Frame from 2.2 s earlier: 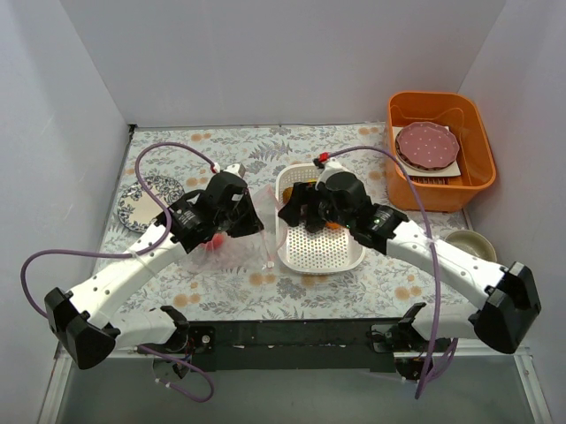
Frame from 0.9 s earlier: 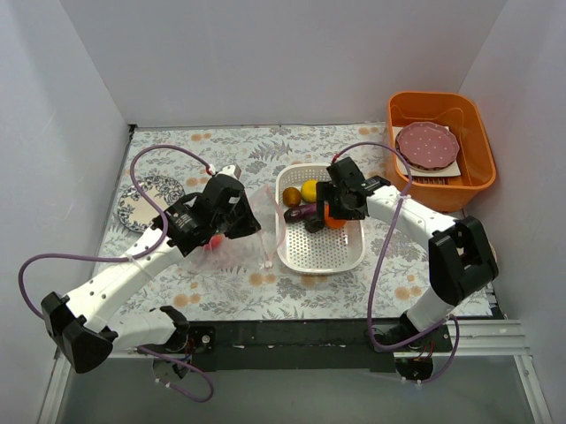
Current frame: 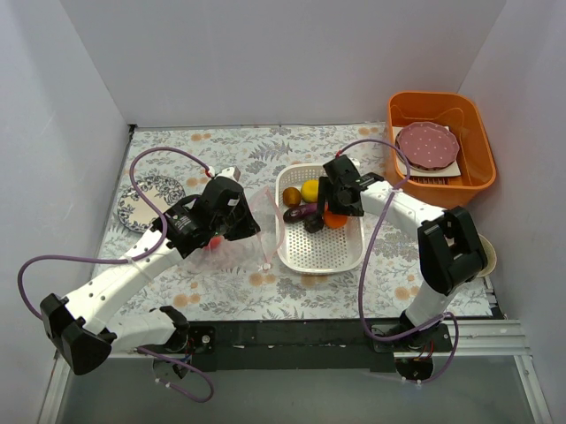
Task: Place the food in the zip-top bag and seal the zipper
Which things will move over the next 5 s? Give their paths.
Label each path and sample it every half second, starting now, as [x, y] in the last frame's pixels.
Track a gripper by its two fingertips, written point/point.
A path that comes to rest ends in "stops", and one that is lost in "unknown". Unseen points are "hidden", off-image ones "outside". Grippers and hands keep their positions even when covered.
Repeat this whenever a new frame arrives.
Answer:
orange: [335, 216] [335, 223] [323, 241] [319, 236] [315, 231] [299, 227] [279, 226] [273, 231] [243, 243] [217, 251] [218, 251]
robot's right gripper: [322, 211]/[347, 213] [326, 218]/[345, 220] [316, 238]/[335, 238] [314, 241]/[335, 240] [311, 236]/[331, 236] [292, 223]/[309, 223] [271, 230]/[287, 227] [267, 224]/[284, 222] [268, 225]/[289, 223] [295, 211]/[320, 213] [306, 226]/[332, 227]

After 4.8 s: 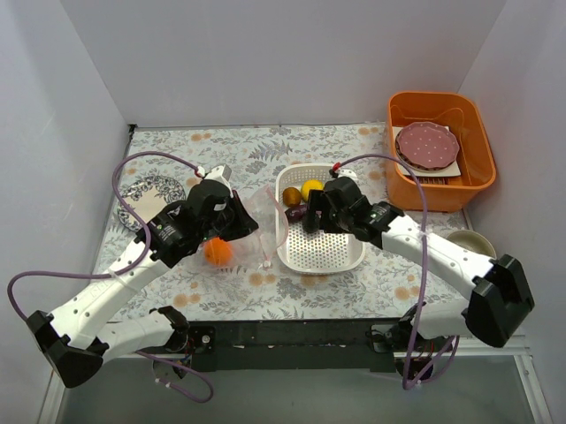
robot's right gripper: [304, 222]/[331, 224] [305, 217]/[330, 217] [299, 221]/[321, 220] [304, 220]/[323, 219] [303, 230]/[320, 228] [303, 232]/[325, 230] [305, 227]/[323, 225] [305, 227]/[323, 225] [306, 228]/[323, 226] [308, 228]/[323, 227] [304, 211]/[319, 211]

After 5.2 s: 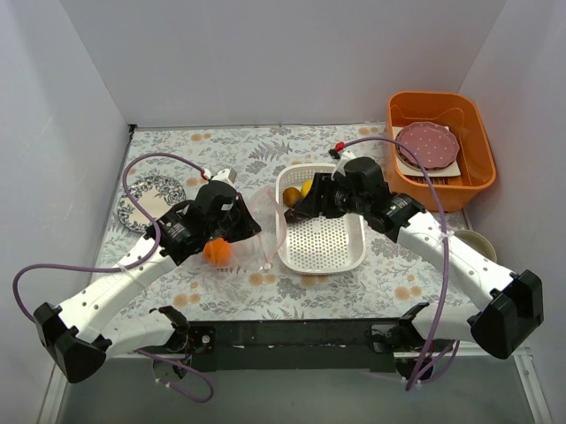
dark round fruit: [302, 210] [275, 228] [257, 235] [240, 242] hidden hidden hidden hidden hidden hidden hidden
purple eggplant: [306, 212] hidden hidden hidden [306, 212] [306, 212] [306, 211] [310, 216] [314, 228] [315, 235] [314, 235]
white perforated basket: [320, 218] [320, 218] [320, 218] [320, 218] [320, 218] [320, 218] [320, 218] [321, 219] [322, 226] [323, 232] [323, 232]
brown kiwi: [292, 197] [292, 197] [292, 197] hidden [292, 197] [292, 197] [292, 196] [292, 196] [294, 203] [295, 208] [295, 208]
robot's right gripper: [297, 208]/[310, 207] [270, 235]/[283, 231] [260, 223]/[277, 218] [281, 202]/[305, 201] [310, 203]/[337, 206] [302, 208]/[325, 212] [297, 206]/[320, 208] [298, 213]/[320, 215] [302, 229]/[321, 229] [305, 233]/[326, 229] [301, 250]/[321, 247]

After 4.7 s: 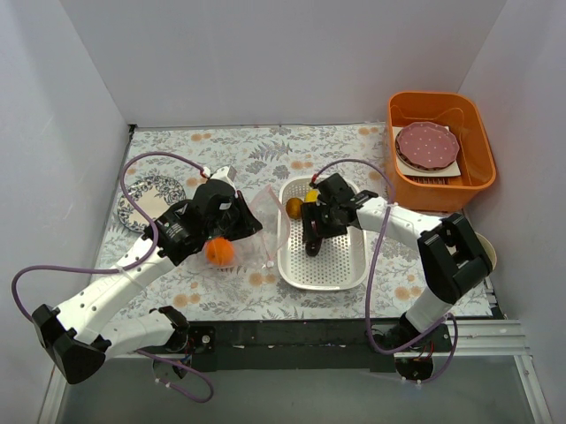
purple eggplant: [314, 235] [314, 235] [313, 234] [316, 235] [317, 236] [319, 236] [319, 226] [306, 230] [289, 239] [275, 236] [271, 230]
robot's left gripper: [259, 225]/[261, 225] [260, 226]/[261, 225] [260, 227]/[261, 226] [260, 227]/[262, 227] [261, 228]/[262, 227] [261, 228]/[263, 228] [261, 228]/[263, 228] [263, 228]/[265, 228] [264, 228]/[265, 228] [262, 233]/[264, 233] [263, 238]/[264, 237]
robot's right gripper: [303, 240]/[324, 237] [303, 249]/[324, 247] [302, 243]/[321, 244] [309, 245]/[322, 246] [310, 247]/[323, 247] [312, 250]/[326, 249] [312, 242]/[325, 242] [305, 237]/[316, 233] [294, 263]/[301, 256] [280, 258]/[287, 252] [274, 249]/[282, 244]

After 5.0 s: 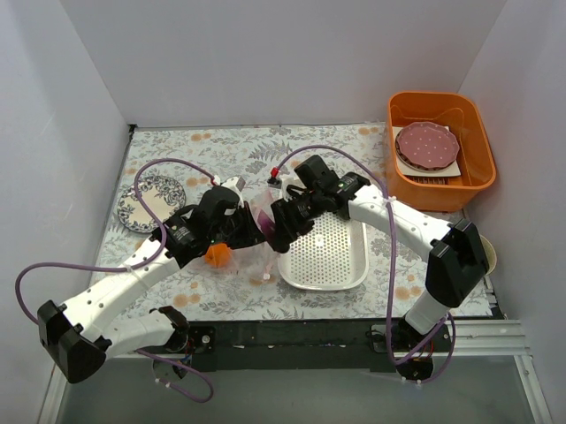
purple eggplant: [271, 230] [270, 227] [262, 233] [238, 244] stops
green avocado: [339, 205] [339, 205] [339, 205] [339, 205] [339, 205] [339, 205] [339, 205] [338, 206] [337, 208] [336, 211] [337, 217]
robot's left gripper: [263, 238]/[265, 238] [264, 237]/[266, 237] [264, 234]/[266, 234] [262, 230]/[263, 229] stops
robot's right gripper: [273, 247]/[281, 242] [269, 243]/[278, 239] [266, 233]/[281, 228] [282, 226]/[299, 221] [310, 209]/[333, 209] [318, 216]/[346, 216] [325, 215]/[348, 214] [326, 208]/[349, 204] [329, 202]/[346, 197] [328, 207]/[345, 201] [327, 219]/[343, 214]

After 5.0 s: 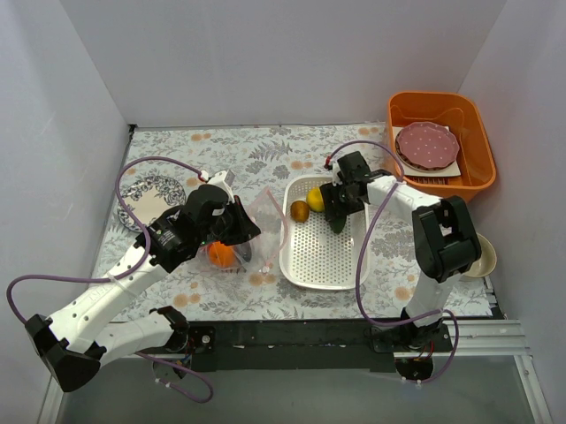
green avocado: [337, 217] [336, 216] [332, 226] [328, 225] [313, 224] [276, 237] [269, 224] [265, 220] [256, 236] stops
robot's right gripper: [327, 219]/[343, 214] [326, 214]/[342, 211] [323, 225]/[339, 224] [318, 222]/[333, 221] [304, 220]/[317, 217] [267, 236]/[278, 229] [259, 225]/[273, 218] [254, 220]/[269, 213] [262, 207]/[283, 198] [303, 204]/[328, 201] [297, 210]/[316, 209]

